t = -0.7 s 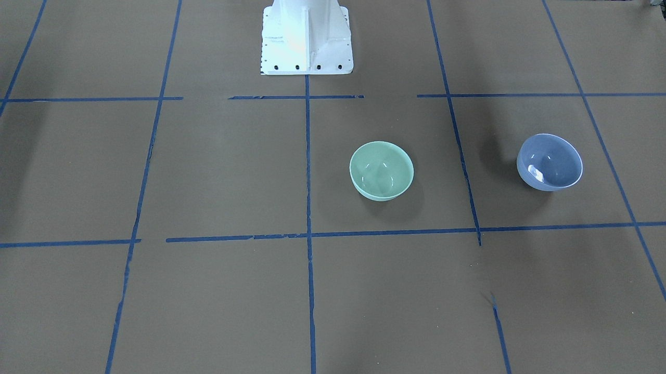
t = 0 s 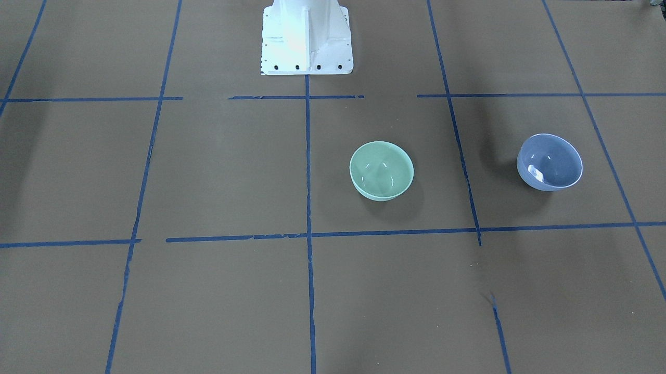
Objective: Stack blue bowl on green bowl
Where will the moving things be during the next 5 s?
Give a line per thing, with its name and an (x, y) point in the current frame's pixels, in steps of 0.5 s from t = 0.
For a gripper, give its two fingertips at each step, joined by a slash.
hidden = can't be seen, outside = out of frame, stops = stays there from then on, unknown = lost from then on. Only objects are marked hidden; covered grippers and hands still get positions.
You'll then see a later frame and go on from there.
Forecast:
blue bowl: (549, 162) (549, 162) (549, 162) (549, 162) (549, 162) (550, 161) (550, 150) (550, 140) (506, 141) (453, 144) (401, 146)
robot's left gripper: outside outside (643, 137)/(609, 135) (604, 156)/(573, 155) (591, 169)/(560, 167) (580, 169)/(558, 168) (569, 165)/(568, 165) (570, 146)/(568, 146) (585, 136)/(584, 136) (493, 139)/(491, 139) (430, 147)/(429, 147)

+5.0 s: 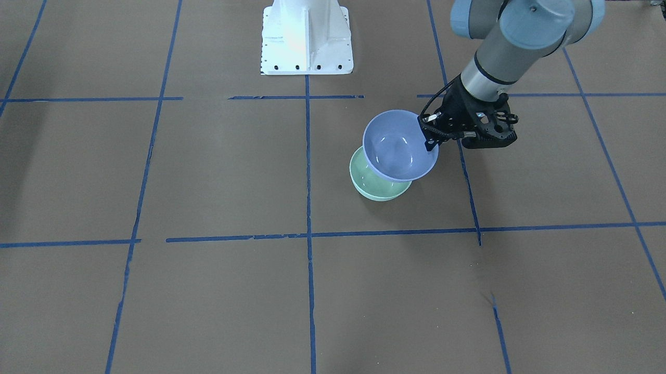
blue bowl: (401, 146) (395, 155) (388, 163) (385, 167) stops
robot's left gripper: (430, 147)/(429, 147) (413, 152)/(411, 152) (412, 153)/(409, 153) (428, 151)/(400, 150) (461, 156)/(422, 150) (560, 176)/(513, 164) outside/(620, 162) outside outside stops

